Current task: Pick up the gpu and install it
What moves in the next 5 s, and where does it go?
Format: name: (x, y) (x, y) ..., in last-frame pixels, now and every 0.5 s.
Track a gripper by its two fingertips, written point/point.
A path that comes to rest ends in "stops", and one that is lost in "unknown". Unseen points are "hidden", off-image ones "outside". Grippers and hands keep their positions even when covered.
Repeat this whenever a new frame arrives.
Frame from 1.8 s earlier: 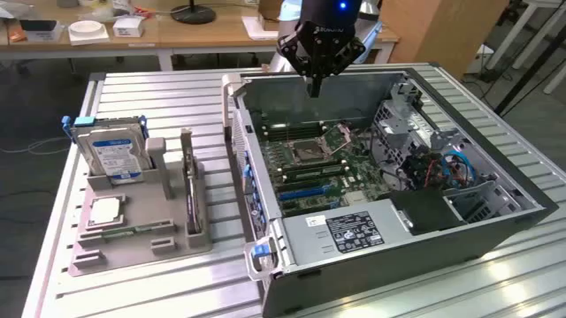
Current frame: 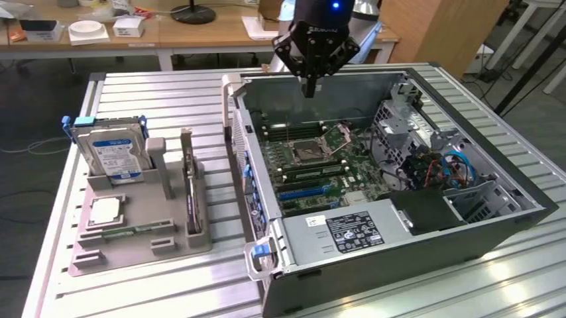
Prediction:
gripper: (306, 94)/(306, 94) (293, 95)/(293, 95) (280, 97)/(279, 97) (266, 98)/(266, 98) (252, 100)/(251, 100) (237, 101)/(237, 101) (222, 104)/(222, 104) (207, 106)/(206, 106) (191, 108)/(190, 108) (180, 112)/(179, 112) (172, 119)/(172, 119)

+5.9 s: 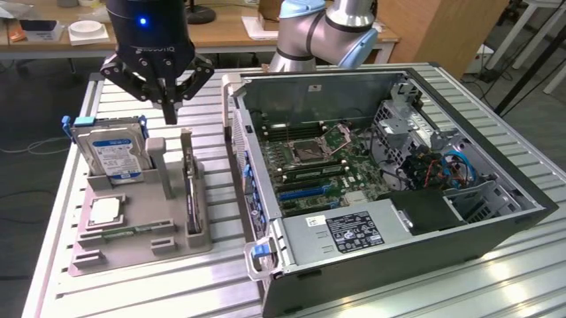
gripper: (171, 120)/(171, 120) (171, 120)/(171, 120) (171, 122)/(171, 122) (173, 126)/(171, 127) (180, 133)/(165, 133) (184, 145)/(164, 147) (189, 152)/(165, 154) (198, 155)/(175, 157) (199, 159)/(176, 162) (199, 163)/(176, 166) (200, 167)/(177, 171)

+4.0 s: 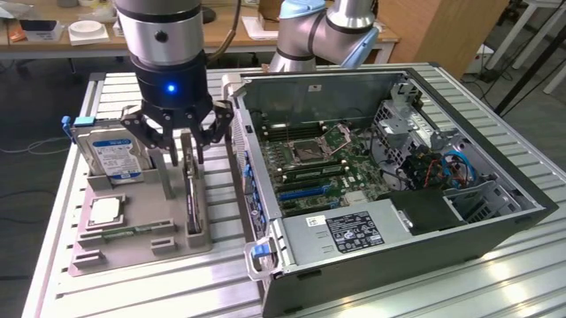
gripper: (199, 159)/(176, 162) (199, 163)/(176, 166) (200, 167)/(177, 171) (200, 171)/(178, 174) (200, 175)/(178, 178) (198, 179)/(177, 182) (198, 183)/(176, 186) (198, 186)/(177, 189) (198, 189)/(177, 192) (198, 192)/(178, 195) (199, 196)/(179, 199)

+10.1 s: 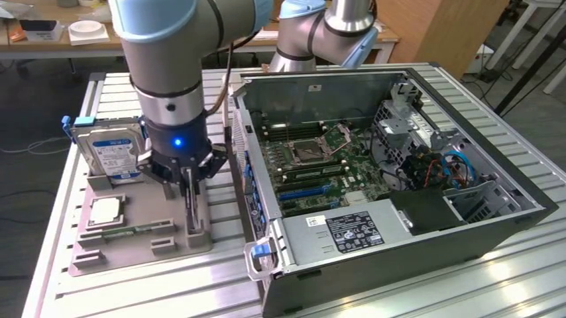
graphics card: (190, 186) (188, 178) (185, 169) (184, 160) (181, 149) (179, 137) (176, 125) (174, 113) (179, 107) (186, 102) (203, 104)
gripper: (195, 190)/(184, 191) (194, 182)/(183, 183) (192, 173)/(181, 175) (190, 164)/(178, 165) (188, 154)/(176, 155) (186, 143)/(173, 144) (184, 132)/(170, 133) (181, 119)/(167, 120) (179, 108)/(165, 108) (191, 108)/(177, 109) (209, 109)/(196, 109)

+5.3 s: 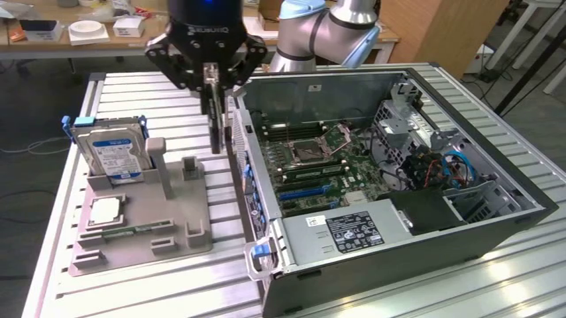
graphics card: (213, 104) (231, 107) (248, 109) (265, 112) (278, 114) (294, 116) (311, 117) (324, 118) (333, 118) (341, 119) (350, 119)
gripper: (220, 109)/(206, 110) (236, 111)/(224, 111) (252, 112)/(240, 112) (267, 112)/(256, 113) (282, 113)/(271, 114) (296, 114)/(285, 114) (309, 114)/(298, 115) (321, 115)/(311, 116) (333, 115)/(324, 116) (345, 115)/(336, 116) (352, 115)/(342, 116)

